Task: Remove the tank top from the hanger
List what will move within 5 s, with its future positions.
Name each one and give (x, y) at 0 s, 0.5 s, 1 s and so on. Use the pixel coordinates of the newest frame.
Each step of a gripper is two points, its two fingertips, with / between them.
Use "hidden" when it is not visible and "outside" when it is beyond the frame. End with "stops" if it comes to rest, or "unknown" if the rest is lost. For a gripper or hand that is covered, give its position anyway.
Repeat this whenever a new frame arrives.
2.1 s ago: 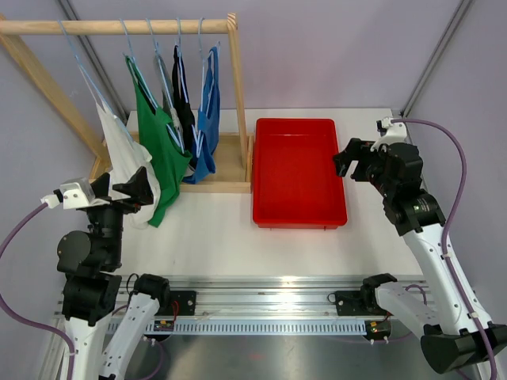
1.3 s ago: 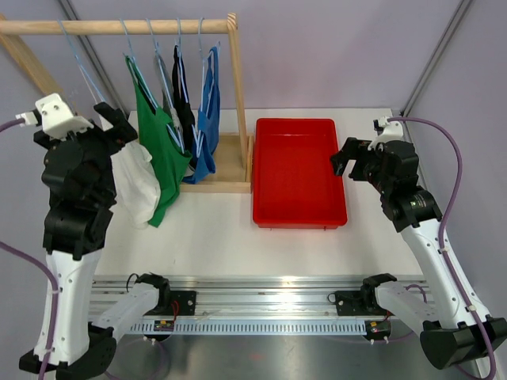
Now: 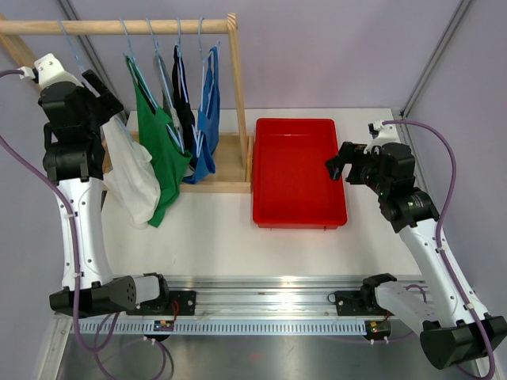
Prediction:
white tank top: (129, 170) (129, 171) (128, 172) (126, 173) (124, 167) (125, 165) (127, 167) (135, 173) (136, 189) (142, 203) (158, 213)
light blue wire hanger: (97, 93) (95, 94) (94, 94) (93, 94) (90, 80) (96, 91) (99, 110) (119, 146) (138, 177) (154, 201) (175, 210)
robot's left gripper: (83, 109)/(109, 93) (102, 102)/(103, 102) (96, 101)/(97, 101) (95, 100)/(96, 99) (94, 89)/(94, 89) (103, 100)/(103, 100) (106, 118)/(106, 118) (124, 155)/(124, 155) (138, 191)/(139, 191) (155, 219)/(155, 219) (174, 229)/(175, 230)
robot's right gripper: (327, 162)/(352, 163) (327, 162)/(352, 163) (325, 163)/(351, 163) (324, 164)/(349, 164) (322, 164)/(347, 165) (322, 165)/(347, 165) (322, 165)/(347, 165) (319, 166)/(344, 166) (317, 166)/(340, 166) (302, 171)/(325, 169) (288, 177)/(311, 172)

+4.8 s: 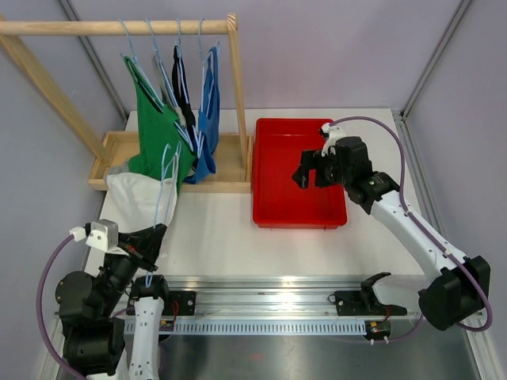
white tank top: (146, 206) (172, 222) (177, 224) (177, 224) (177, 224) (177, 224) (178, 224) (180, 222) (183, 217) stops
light blue wire hanger: (163, 208) (191, 213) (194, 213) (194, 213) (194, 213) (194, 213) (192, 212) (191, 212) (190, 212) (190, 212) (186, 200)
robot's left gripper: (164, 224)/(165, 224) (180, 233)/(181, 233) (183, 233)/(183, 233) (183, 233)/(183, 233) (183, 233)/(183, 233) (183, 233)/(183, 233) (181, 232)/(182, 232) (180, 231)/(180, 232) (180, 232)/(180, 232) (180, 232)/(180, 232) (176, 225)/(176, 225)
robot's right gripper: (293, 177)/(316, 172) (283, 178)/(304, 172) (257, 180)/(267, 172) (237, 182)/(244, 176) (228, 176)/(234, 170) (227, 174)/(227, 173) (229, 171)/(229, 171) (236, 164)/(236, 164) (236, 146)/(236, 146) (244, 147)/(244, 147) (249, 172)/(249, 172)

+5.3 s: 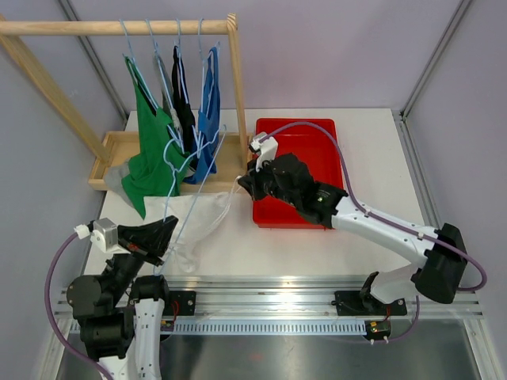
white tank top: (185, 222) (179, 230) (177, 232) (177, 235) (179, 234) (185, 235) (187, 237) (185, 236) (185, 235) (182, 238) (179, 243)
light blue wire hanger: (183, 191) (172, 167) (158, 154) (135, 137) (121, 122) (99, 120) (82, 118) (69, 116) (64, 113) (82, 117) (115, 130)
robot's left gripper: (175, 216)/(175, 216) (164, 196)/(165, 196) (154, 190)/(154, 190) (138, 185)/(138, 186) (130, 164)/(130, 164) (116, 161)/(116, 162) (103, 158)/(103, 158) (97, 150)/(97, 150) (89, 149)/(89, 149) (107, 155)/(107, 155) (128, 176)/(128, 176)
robot's right gripper: (240, 180)/(240, 180) (213, 221)/(213, 221) (215, 224)/(215, 224) (218, 236)/(218, 236) (242, 230)/(242, 230) (267, 230)/(267, 230) (265, 235)/(265, 235) (268, 238)/(268, 238) (275, 239)/(275, 239) (240, 230)/(246, 223) (191, 252)/(194, 241)

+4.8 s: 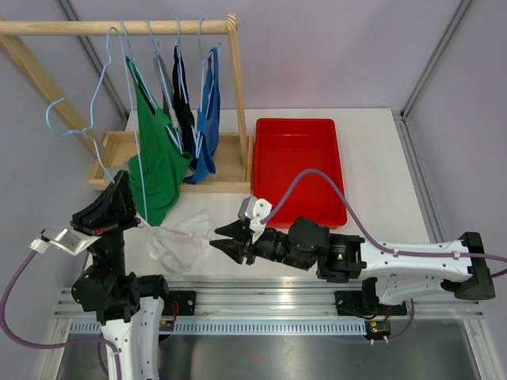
white tank top: (179, 242) (179, 245) (180, 246) (181, 248) (181, 248) (181, 248) (181, 248) (181, 252) (184, 262) (192, 264) (200, 260)
light blue wire hanger: (109, 126) (129, 138) (135, 145) (141, 151) (141, 152) (142, 154) (142, 154) (141, 150) (134, 146) (118, 148) (117, 160)
robot's left gripper: (123, 170)/(123, 170) (135, 180)/(135, 181) (140, 186)/(140, 187) (142, 187)/(142, 187) (142, 187)/(142, 187) (142, 188)/(142, 188) (143, 188)/(143, 188) (144, 184)/(144, 184) (136, 182)/(137, 182) (127, 189)/(127, 189) (122, 195)/(123, 195)
robot's right gripper: (209, 242)/(214, 231) (174, 269)/(176, 257) (155, 263)/(157, 251) (156, 257)/(157, 247) (160, 257)/(162, 247) (161, 254)/(162, 245) (159, 249)/(159, 249) (158, 260)/(158, 260) (164, 272)/(164, 272) (197, 247)/(197, 247) (212, 241)/(232, 216)

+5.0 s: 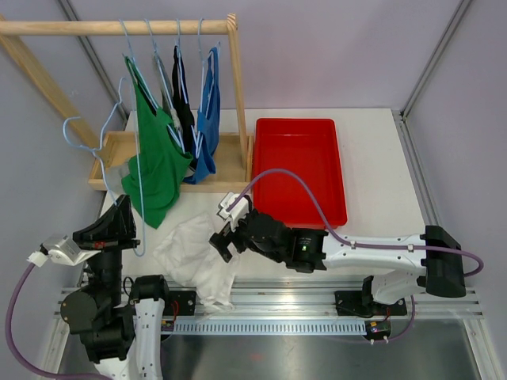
light blue wire hanger: (118, 160) (88, 158) (99, 107) (89, 78) (73, 80) (62, 83) (55, 87) stops
robot's left gripper: (124, 194)/(125, 194) (101, 191)/(101, 191) (108, 130)/(108, 130) (95, 93)/(96, 92) (79, 92)/(79, 92) (67, 99)/(67, 99) (60, 105)/(69, 98) (39, 115)/(70, 93) (90, 151)/(121, 140) (113, 161)/(145, 155) (110, 164)/(143, 157)
robot's right gripper: (210, 240)/(230, 215) (223, 239)/(245, 214) (246, 234)/(268, 209) (261, 235)/(283, 212) (268, 236)/(291, 214) (268, 238)/(291, 216) (267, 239)/(290, 217) (264, 241)/(287, 219) (236, 241)/(257, 219) (204, 261)/(222, 238) (194, 284)/(209, 261)

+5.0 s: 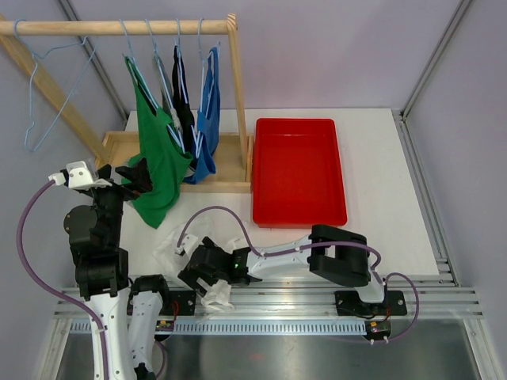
white tank top: (200, 260) (199, 260) (240, 240) (276, 220) (285, 203) (294, 186) (299, 183) (299, 189) stops
robot's left gripper: (110, 164)/(143, 157) (108, 165)/(141, 157) (106, 167)/(139, 158) (106, 168)/(139, 159) (106, 168)/(139, 159) (106, 169)/(139, 160) (106, 169)/(139, 160) (113, 165)/(146, 159) (117, 115)/(149, 114) (137, 82)/(169, 76) (131, 84)/(165, 74)
robot's right gripper: (194, 284)/(209, 261) (203, 272)/(203, 272) (236, 253)/(236, 253) (293, 193)/(293, 193) (305, 158)/(305, 158) (301, 158)/(301, 158) (288, 159)/(315, 154) (291, 168)/(317, 164) (293, 180)/(319, 176) stops

